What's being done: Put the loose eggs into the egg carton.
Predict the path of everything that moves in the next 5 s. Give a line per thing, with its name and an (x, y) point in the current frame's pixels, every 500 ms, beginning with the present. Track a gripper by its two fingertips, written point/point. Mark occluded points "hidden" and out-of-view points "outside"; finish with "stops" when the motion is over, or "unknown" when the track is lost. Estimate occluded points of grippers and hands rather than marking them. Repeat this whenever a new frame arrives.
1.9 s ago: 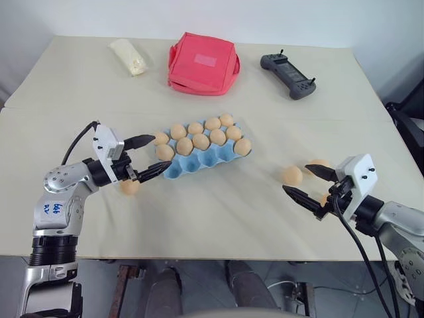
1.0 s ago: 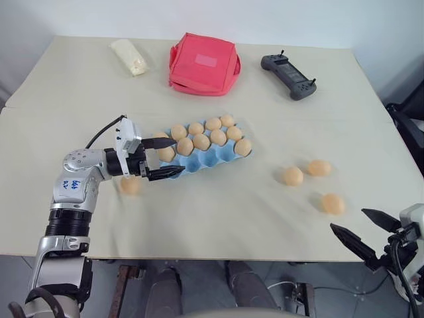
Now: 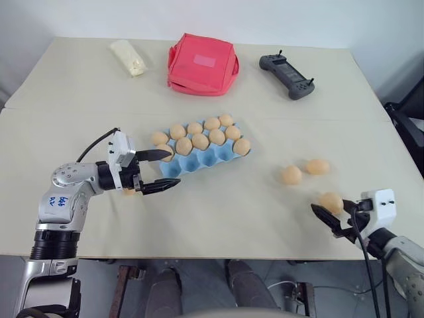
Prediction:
brown egg: (331, 203) (313, 192) (265, 156) (228, 147) (221, 151) (222, 152) (223, 152) (221, 151) stops
brown egg: (291, 175) (292, 176) (288, 176) hidden (288, 176) (290, 176) (291, 176) (289, 175) (288, 174) (283, 168) (242, 146)
left gripper: (172, 154)/(181, 180) (170, 152)/(180, 179) (166, 152)/(178, 179) (154, 156)/(171, 180) (157, 150)/(174, 176) (165, 146)/(180, 172) (163, 150)/(177, 174) (157, 153)/(172, 178) (151, 156)/(167, 182) (151, 155)/(166, 180) (142, 152)/(160, 176)
right gripper: (338, 199)/(311, 204) (318, 186)/(296, 190) (266, 148)/(247, 158) (230, 138)/(213, 151) (224, 125)/(207, 146) (292, 155)/(272, 173) (319, 170)/(297, 184) (304, 164)/(283, 178) (288, 162)/(269, 176) (278, 159)/(267, 167) (235, 137)/(226, 148)

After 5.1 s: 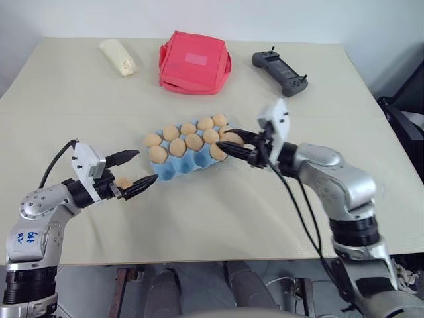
brown egg: (232, 141) (201, 148) (198, 158) (201, 159) (203, 158) (203, 158) (203, 158) (202, 158) (201, 159) (199, 159) hidden
brown egg: hidden (309, 164) (308, 164) (311, 164) (312, 165) (313, 165) (314, 164) (303, 163) (246, 155) (190, 147) (172, 158)
brown egg: (123, 186) (118, 189) (119, 191) (122, 189) (123, 188) (124, 187) (123, 187) (121, 187) (119, 188) (117, 189) (113, 192)
left gripper: (140, 152)/(158, 175) (132, 151)/(154, 173) (137, 150)/(158, 172) (142, 149)/(161, 172) (144, 150)/(160, 173) (140, 152)/(157, 174) (133, 153)/(152, 176) (128, 154)/(148, 177) (122, 157)/(143, 180) (115, 160)/(138, 182) (111, 162)/(136, 184)
right gripper: (225, 131)/(215, 143) (194, 139)/(186, 150) (185, 133)/(170, 160) (252, 150)/(234, 172) (337, 174)/(313, 190) (343, 175)/(320, 187) (324, 163)/(303, 173) (301, 155)/(284, 163) (241, 147)/(228, 159) (182, 138)/(173, 154) (164, 150)/(156, 166)

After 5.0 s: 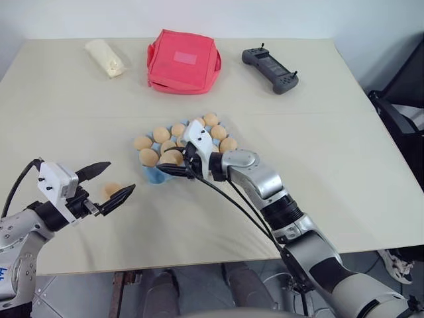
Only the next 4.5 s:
brown egg: (172, 158) (175, 166) (176, 166) (177, 165) (177, 164) (179, 165) (179, 165) (179, 163) stops
brown egg: (113, 192) (111, 192) (114, 191) (116, 191) (117, 188) (117, 176) (126, 163) (139, 164) (151, 165) (159, 166)
left gripper: (111, 162)/(136, 184) (109, 160)/(135, 182) (97, 166)/(127, 179) (84, 175)/(119, 179) (89, 183)/(123, 180) (99, 172)/(129, 171) (115, 158)/(142, 160) (132, 148)/(158, 156) (149, 139)/(173, 153) (152, 129)/(176, 147)
right gripper: (164, 150)/(156, 166) (162, 144)/(150, 170) (193, 141)/(187, 169) (222, 152)/(223, 180) (240, 160)/(245, 188) (243, 158)/(246, 186) (248, 157)/(248, 185) (254, 156)/(252, 184) (261, 155)/(255, 183) (266, 154)/(258, 182)

